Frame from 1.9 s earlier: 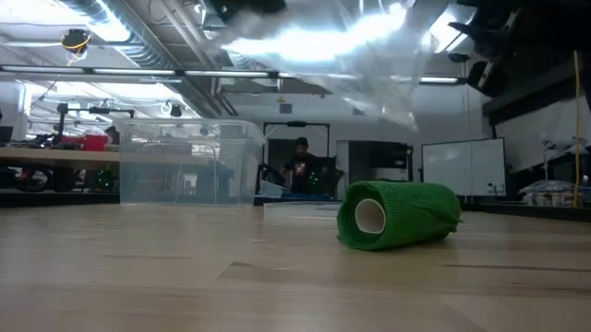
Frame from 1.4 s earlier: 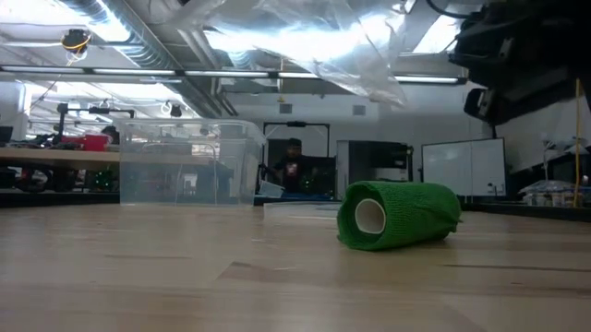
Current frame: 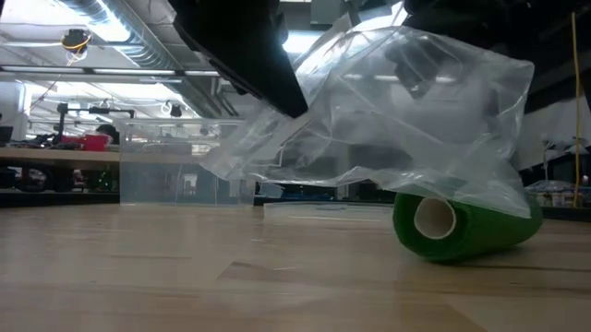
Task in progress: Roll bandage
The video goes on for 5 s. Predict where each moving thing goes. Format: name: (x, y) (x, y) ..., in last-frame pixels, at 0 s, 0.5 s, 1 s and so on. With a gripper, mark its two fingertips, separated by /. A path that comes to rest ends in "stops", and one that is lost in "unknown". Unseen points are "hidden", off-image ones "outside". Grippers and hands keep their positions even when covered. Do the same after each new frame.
green bandage roll: (467, 219) (489, 216) (489, 216) (489, 216) (489, 216) (489, 216) (489, 216) (489, 216) (530, 225) (521, 223) (521, 223)
clear plastic bag: (392, 120) (423, 92) (428, 89) (436, 84) (445, 79) (454, 74) (467, 73) (490, 71) (488, 125) (457, 140) (443, 138)
robot's left gripper: (301, 115)/(301, 115) (337, 99)/(337, 99) (342, 94)/(342, 94) (343, 93)/(343, 93) (354, 82)/(354, 81) (356, 80)/(356, 80) (356, 80)/(356, 80) (384, 39)/(391, 24) (350, 83)/(363, 60) (363, 89)/(382, 70) (373, 80)/(379, 74)
robot's right gripper: (405, 20)/(389, 48) (429, 2)/(398, 46) outside/(381, 44) outside/(386, 25) outside/(385, 37) outside outside (391, 60)/(390, 61) (409, 102)/(409, 102) (394, 92)/(394, 92) (385, 82)/(385, 82)

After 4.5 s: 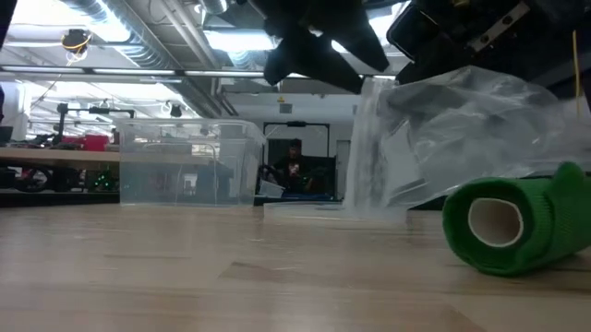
green bandage roll: (521, 223) (521, 223) (531, 225) (532, 225) (533, 225) (532, 225) (534, 225) (534, 225) (530, 225) stops
clear plastic bag: (457, 140) (443, 138) (454, 125) (446, 137) (437, 147) (429, 146) (434, 140) (455, 129) (452, 130) (444, 133) (429, 129)
robot's left gripper: (363, 89)/(382, 70) (373, 80)/(379, 74) (374, 79)/(375, 78) (365, 83)/(366, 82) (359, 89)/(360, 89) (351, 96)/(352, 95) (361, 87)/(362, 86) (378, 73)/(379, 72) (381, 69)/(381, 68) (378, 71)/(380, 68) (364, 78)/(366, 75)
robot's right gripper: (394, 92)/(394, 92) (385, 82)/(385, 82) (377, 70)/(374, 73) (375, 44)/(369, 52) (386, 46)/(378, 57) (385, 43)/(363, 76) (395, 44)/(371, 78) (396, 45)/(372, 79) (386, 65)/(385, 66) (384, 66)/(384, 66) (375, 65)/(375, 66)

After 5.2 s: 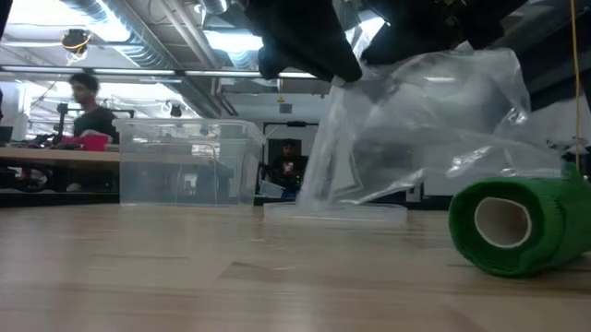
green bandage roll: (527, 224) (530, 225) (558, 227) (550, 227) stops
clear plastic bag: (420, 126) (392, 72) (388, 57) (397, 78) (418, 89) (456, 82) (460, 66) (444, 66) (403, 71) (362, 84) (333, 89)
robot's left gripper: (352, 85)/(354, 81) (313, 97)/(314, 93) (279, 101)/(279, 97) (302, 70)/(302, 66) (290, 94)/(296, 82) (332, 73)/(344, 63) (356, 55)/(370, 43) (377, 35)/(393, 17) (381, 37)/(383, 35) (333, 76)/(333, 76) (298, 87)/(298, 87)
robot's right gripper: (366, 48)/(366, 48) (343, 2)/(343, 2) outside (379, 24)/(379, 24) (386, 30)/(386, 30) outside outside outside outside outside outside

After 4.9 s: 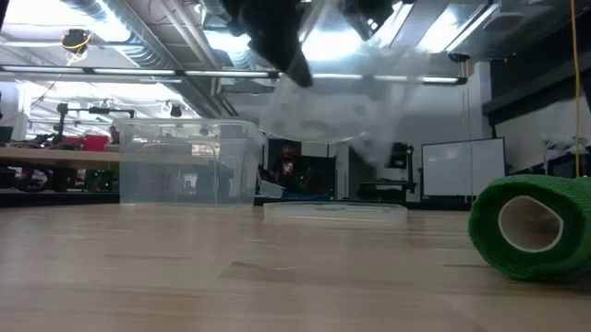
clear plastic bag: (344, 90) (292, 82) (239, 73) (187, 65) (264, 81) (326, 90) (333, 71) (344, 61) (340, 59) stops
robot's left gripper: (312, 84)/(312, 84) (258, 61)/(258, 61) (219, 35)/(219, 35) (167, 70)/(167, 70) (228, 89)/(228, 89) (312, 112)/(312, 112) (329, 88)/(329, 88) (323, 87)/(323, 87) (317, 88)/(317, 88) (328, 85)/(328, 85) (338, 65)/(338, 65)
robot's right gripper: outside (372, 1)/(362, 17) outside outside/(464, 10) (450, 11)/(439, 29) (404, 31)/(399, 49) (361, 67)/(363, 78) (336, 61)/(339, 73) (339, 28)/(344, 41) (352, 33)/(358, 45) (346, 74)/(353, 81)

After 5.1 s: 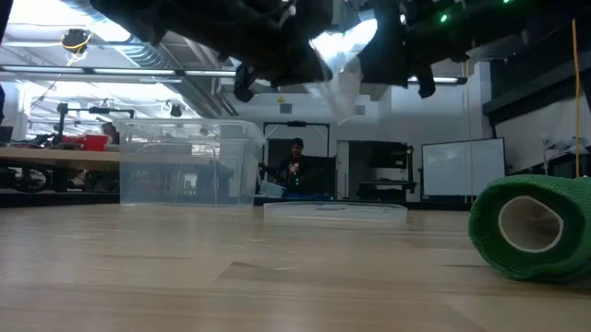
clear plastic bag: (342, 55) (347, 54) (347, 51) (340, 50) (335, 54) (330, 58) (328, 60) (330, 56) (332, 53) stops
robot's left gripper: (332, 73)/(332, 73) (326, 79)/(326, 79) (327, 75)/(327, 75) (336, 64)/(336, 64) (334, 66)/(334, 66) (332, 70)/(332, 70) (330, 72)/(330, 72) (333, 52)/(333, 52) (337, 42)/(337, 42) stops
robot's right gripper: (345, 66)/(353, 74) (351, 27)/(357, 41) (335, 9)/(341, 24) (333, 54)/(341, 61) (332, 45)/(340, 54) (334, 38)/(342, 48) (358, 25)/(367, 33) (352, 28)/(361, 36) (335, 28)/(346, 32) (338, 37)/(350, 37) (339, 38)/(351, 38)

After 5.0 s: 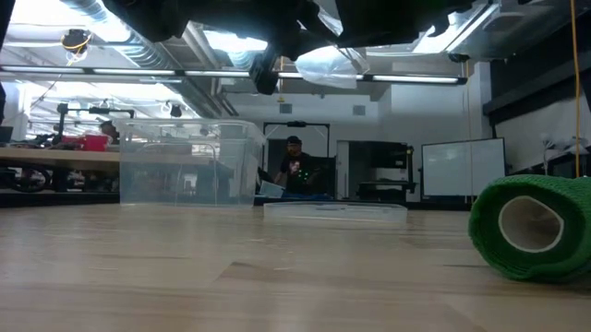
robot's left gripper: (338, 38)/(338, 38) (339, 36)/(339, 36) (340, 39)/(340, 39) (340, 40)/(340, 40) (339, 43)/(339, 43) (342, 41)/(342, 41) (340, 41)/(349, 31) (340, 57)/(354, 46) (341, 90)/(352, 73) (356, 1)/outside (339, 22)/(344, 20)
robot's right gripper: (339, 38)/(351, 38) (343, 39)/(355, 39) (348, 39)/(349, 39) (359, 38)/(359, 38) (363, 34)/(364, 34) (374, 21)/(374, 21) (375, 20)/(375, 20) (379, 21)/(379, 21) (379, 21)/(379, 21) (374, 24)/(374, 24) (362, 25)/(362, 25)

